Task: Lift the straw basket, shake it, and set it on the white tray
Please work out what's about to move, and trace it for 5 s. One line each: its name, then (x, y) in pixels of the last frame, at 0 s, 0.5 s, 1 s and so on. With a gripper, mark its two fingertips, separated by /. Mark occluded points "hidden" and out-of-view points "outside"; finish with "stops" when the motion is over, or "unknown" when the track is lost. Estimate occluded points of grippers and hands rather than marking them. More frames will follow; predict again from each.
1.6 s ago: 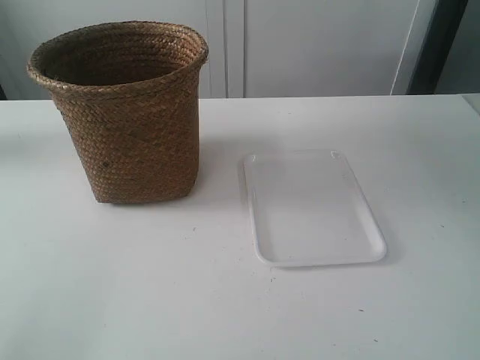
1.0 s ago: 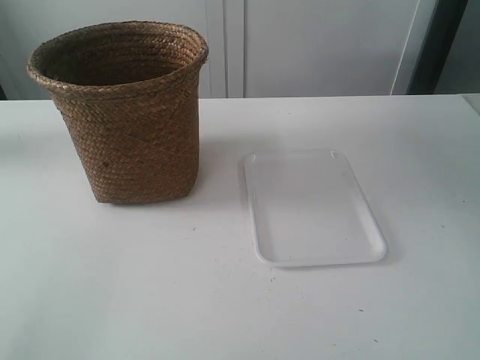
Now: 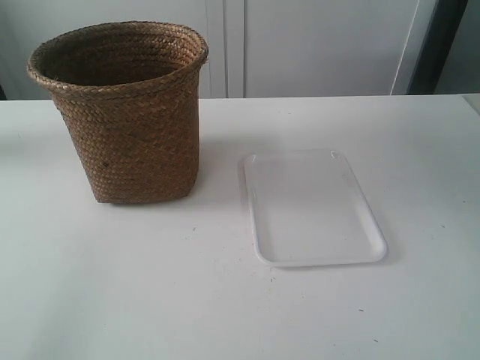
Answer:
robot's left gripper: outside outside outside (39, 34)/(44, 34) (1, 35)/(37, 34) (31, 68)/(57, 66) (47, 69)/(61, 69) (50, 66)/(63, 67) (51, 66)/(65, 66) (56, 67)/(68, 68) (59, 69)/(72, 70)
robot's right gripper: outside outside outside outside outside outside outside outside outside (258, 47)/(280, 46) (198, 42)/(224, 45)

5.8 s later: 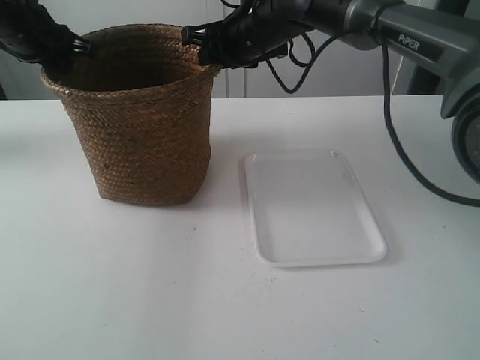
woven straw basket: (138, 111) (145, 104) (153, 95) (168, 67) (192, 64) (203, 86) (219, 93) (252, 97) (299, 105) (297, 116) (299, 120)
white rectangular tray: (311, 208) (311, 208) (311, 208) (311, 208) (311, 208) (311, 208) (311, 208) (311, 208) (308, 208) (294, 209) (294, 209)
small red cylinder: hidden hidden hidden hidden (216, 80) (218, 110) (234, 126) hidden hidden hidden hidden
robot's left gripper: (63, 69)/(75, 70) (68, 67)/(80, 67) (81, 45)/(94, 45) (67, 31)/(81, 30) (86, 0)/outside (98, 17)/(113, 17) (129, 54)/(142, 54) (170, 39)/(184, 39) (208, 72)/(221, 72) (219, 77)/(231, 77) (221, 76)/(239, 76)
robot's right gripper: (205, 62)/(226, 65) (208, 58)/(215, 58) (208, 33)/(216, 32) (222, 6)/(231, 5) outside outside (246, 15)/(255, 12) (342, 7)/(351, 5) (384, 50)/(392, 50) (373, 72)/(381, 73) (369, 75)/(379, 75)

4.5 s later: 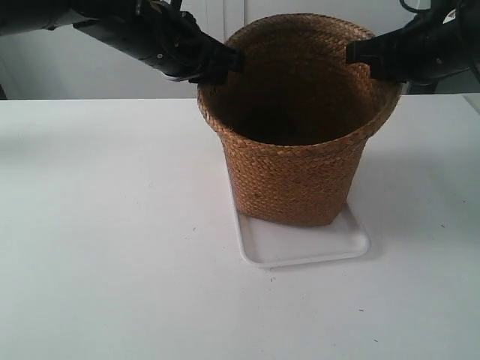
robot's left gripper: (219, 77)/(231, 77) (221, 76)/(239, 76) (219, 59)/(246, 58) (203, 54)/(234, 51) (195, 26)/(230, 22) outside (72, 60)/(76, 60) (57, 123)/(61, 124) stops
robot's right gripper: (373, 72)/(381, 73) (369, 75)/(379, 75) (356, 70)/(387, 70) (370, 21)/(405, 21) outside outside outside outside outside outside (475, 302)/(475, 302)

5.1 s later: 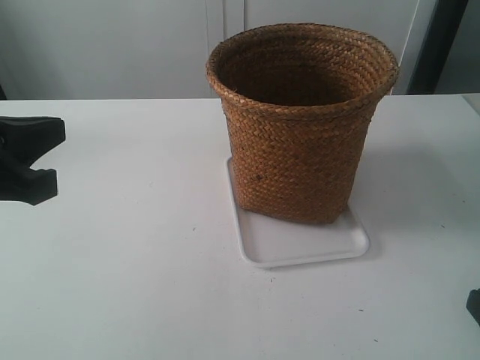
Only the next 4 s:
robot's left gripper: (58, 124)/(61, 124) (57, 122)/(60, 123) outside outside outside stops

